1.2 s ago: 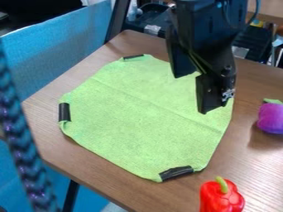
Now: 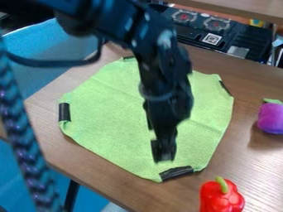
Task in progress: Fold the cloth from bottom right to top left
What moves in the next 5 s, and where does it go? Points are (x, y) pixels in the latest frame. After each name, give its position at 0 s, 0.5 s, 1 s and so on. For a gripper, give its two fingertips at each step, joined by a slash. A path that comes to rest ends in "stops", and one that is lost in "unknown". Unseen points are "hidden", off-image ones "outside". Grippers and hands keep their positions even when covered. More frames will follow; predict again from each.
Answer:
green cloth: (147, 115) (147, 115) (147, 114) (147, 114) (145, 110) (146, 105) (151, 95) (151, 89) (147, 86) (143, 84) (142, 85)
black robot gripper: (157, 128)/(164, 158) (160, 149)/(165, 180) (167, 167)/(170, 181) (172, 163)/(174, 169) (170, 131)/(172, 136) (162, 97)/(164, 101) (159, 68)/(161, 71) (154, 54)/(156, 57) (146, 51)/(149, 54) (139, 48)/(142, 51) (138, 42)/(146, 49)

